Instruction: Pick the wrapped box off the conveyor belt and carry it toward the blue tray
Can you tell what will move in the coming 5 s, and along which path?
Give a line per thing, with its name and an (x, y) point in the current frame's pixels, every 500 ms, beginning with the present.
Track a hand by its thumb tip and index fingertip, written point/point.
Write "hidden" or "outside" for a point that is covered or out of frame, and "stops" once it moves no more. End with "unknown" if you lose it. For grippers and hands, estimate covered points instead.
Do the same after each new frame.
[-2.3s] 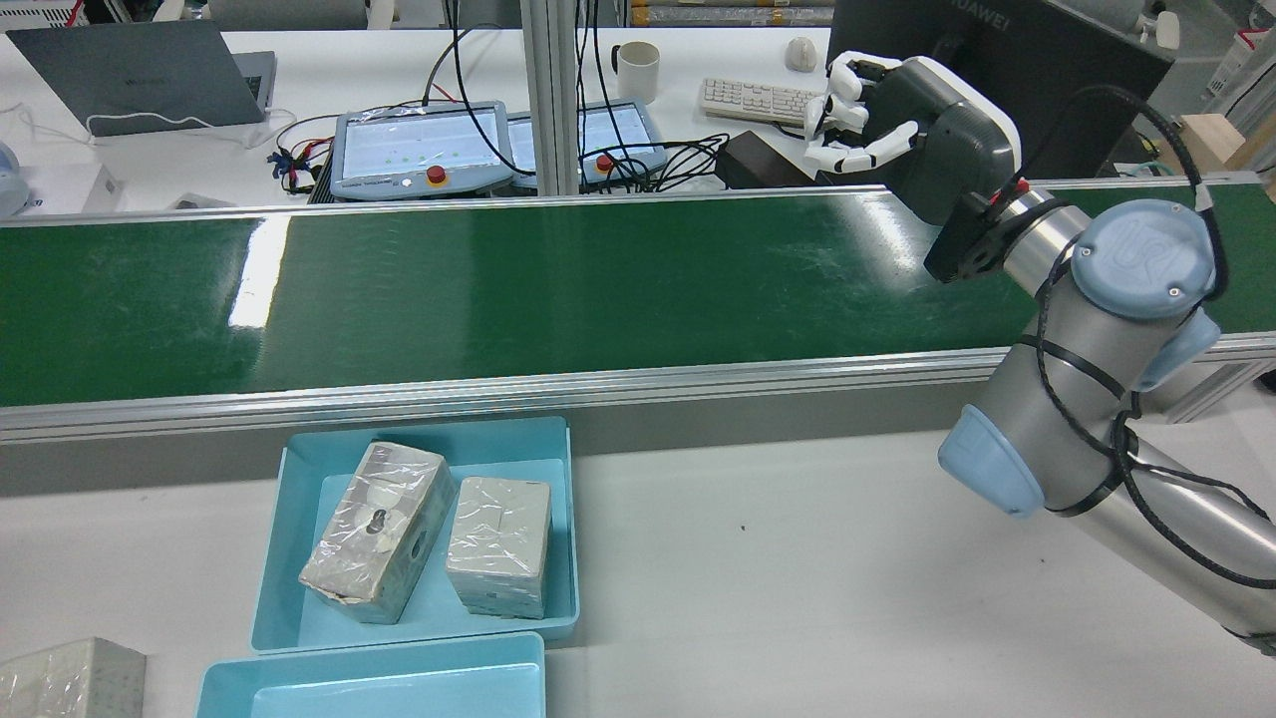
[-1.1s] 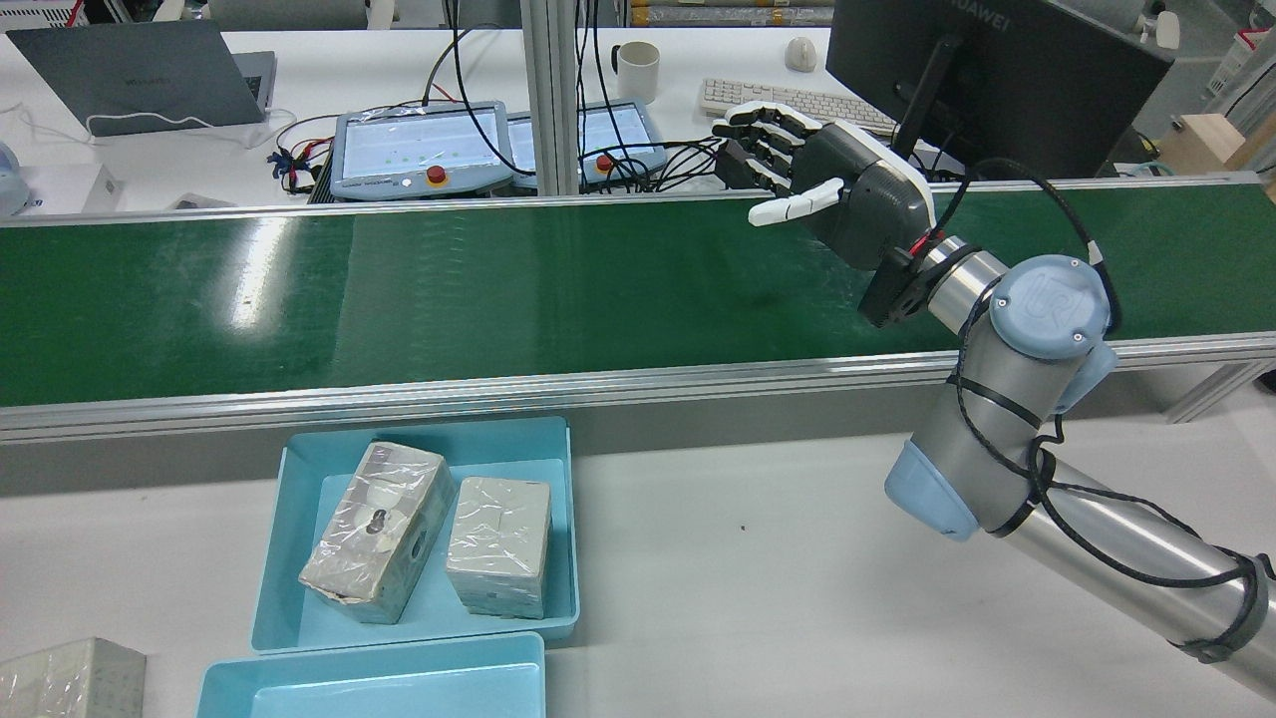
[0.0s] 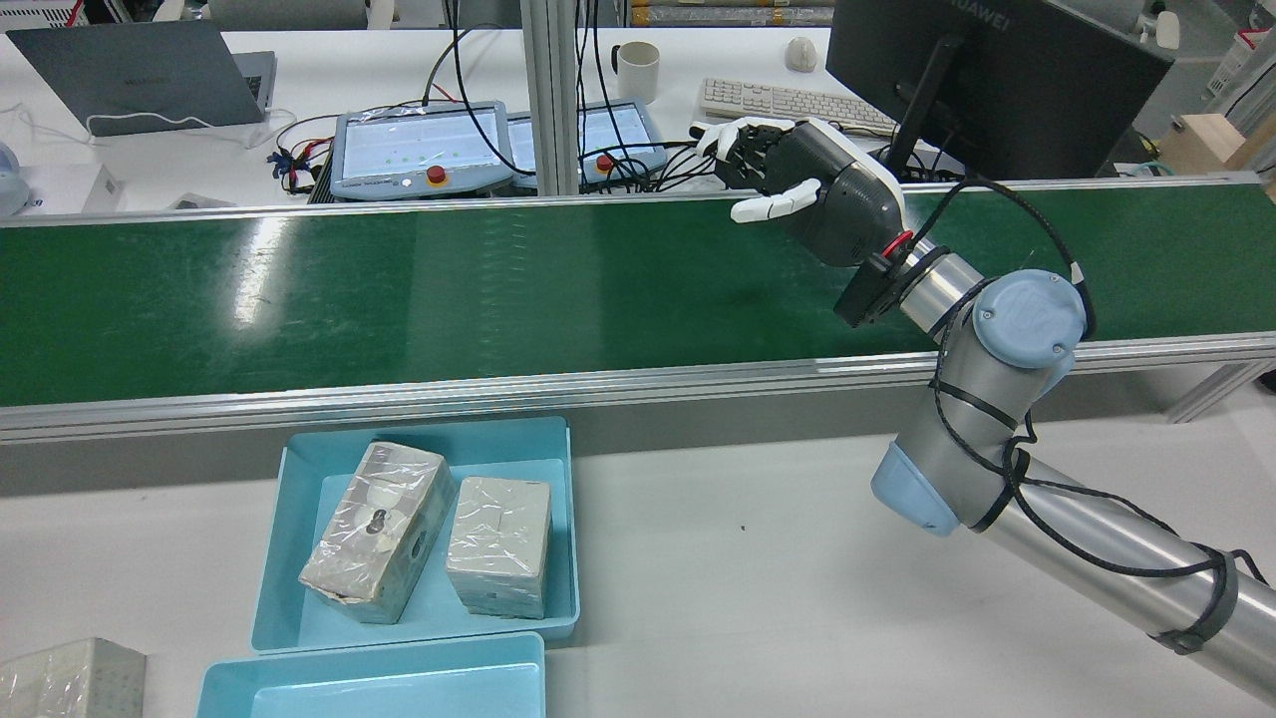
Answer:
plastic-wrapped white box: (64, 702) (64, 702) (64, 702) hidden hidden (0, 251) (0, 249) (3, 247) (30, 245) (61, 244) (92, 243)
five-fingered robot hand: (732, 213)/(696, 150) (734, 207)/(702, 130) (737, 201)/(708, 110) (738, 195)/(708, 104) (738, 187)/(707, 102) (747, 178)/(721, 104) (753, 181)/(731, 107) (751, 177)/(725, 103) (744, 176)/(719, 102) (727, 183)/(703, 110) (709, 189)/(687, 117)

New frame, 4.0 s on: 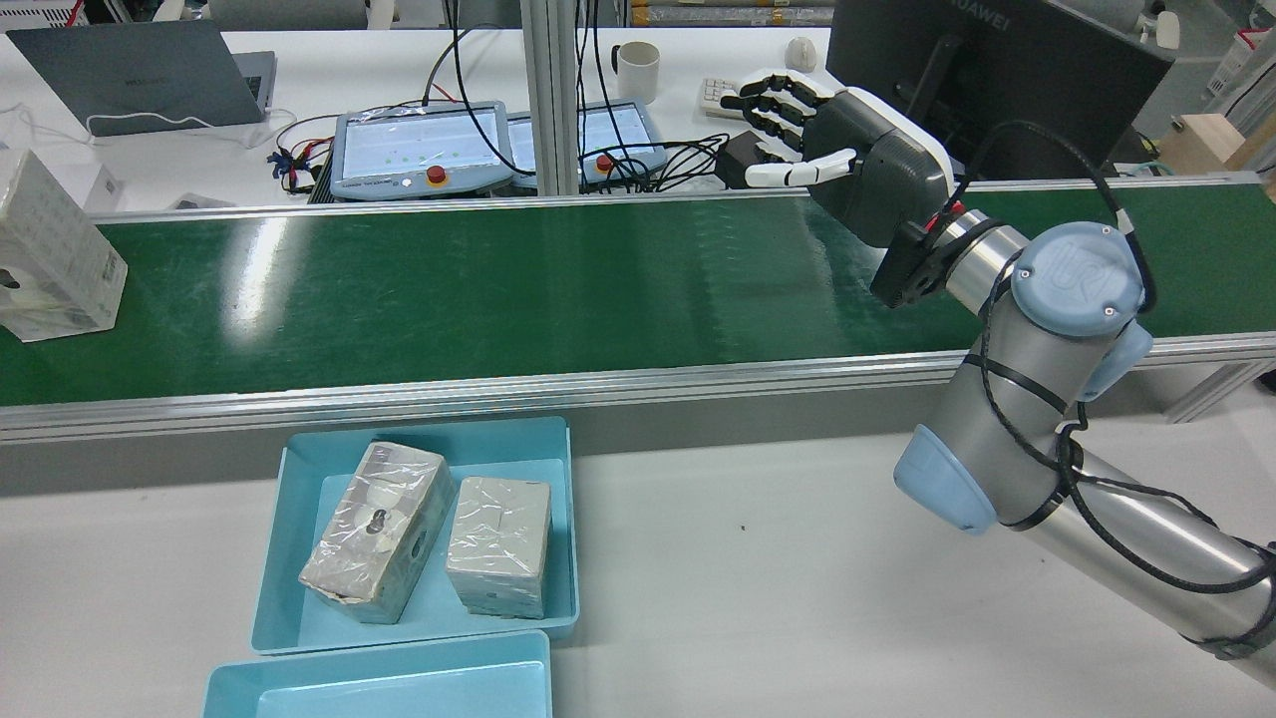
plastic-wrapped white box: (28, 245) (59, 244) (89, 243) (120, 241) (153, 239) (186, 237) (220, 235) (253, 234) (286, 233) (317, 231) (350, 230)
five-fingered robot hand: (746, 175)/(720, 102) (728, 182)/(704, 109) (710, 189)/(688, 116) (693, 195)/(673, 123) (694, 191)/(675, 120) (692, 191)/(674, 122) (683, 200)/(665, 132) (681, 205)/(663, 138) (678, 194)/(661, 131) stops

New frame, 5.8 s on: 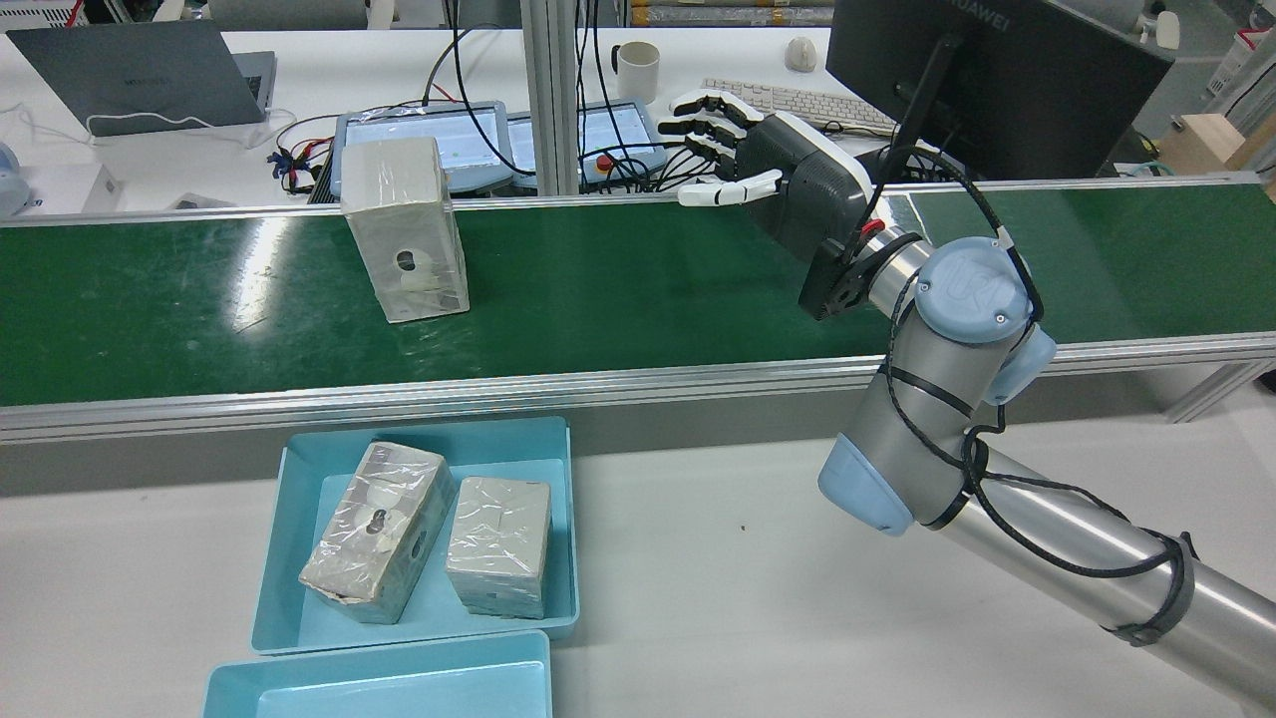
plastic-wrapped white box: (405, 227) (436, 227) (467, 226) (499, 224) (531, 223) (565, 222) (597, 220) (628, 219) (658, 218) (671, 219) (668, 210)
five-fingered robot hand: (678, 195)/(656, 128) (672, 199)/(654, 134) (667, 214)/(651, 148) (667, 219)/(650, 153) (666, 218)/(648, 155) (664, 219)/(648, 156) (664, 219)/(648, 156) (664, 219)/(649, 156) (664, 219)/(651, 154) (665, 228)/(659, 151) (661, 225)/(660, 129)

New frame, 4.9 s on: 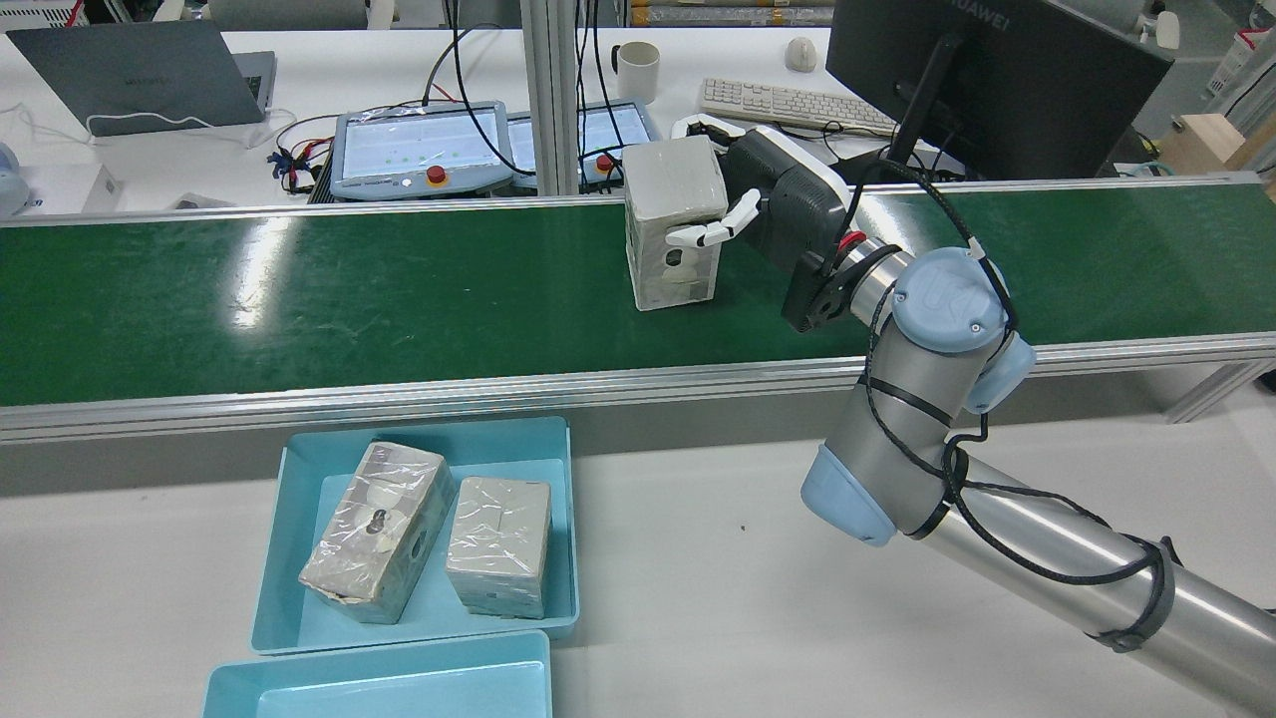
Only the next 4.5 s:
plastic-wrapped white box: (674, 221) (650, 176) (482, 262) (415, 334) (366, 386) (358, 403) (355, 416) (350, 432) (292, 492) (209, 573)
five-fingered robot hand: (666, 237)/(666, 148) (646, 188)/(642, 75) (474, 284)/(486, 157) (404, 359)/(414, 236) (354, 417)/(362, 296) (346, 445)/(352, 316) (339, 451)/(338, 321) (319, 432)/(305, 307) (354, 397)/(330, 275) (414, 353)/(382, 233)

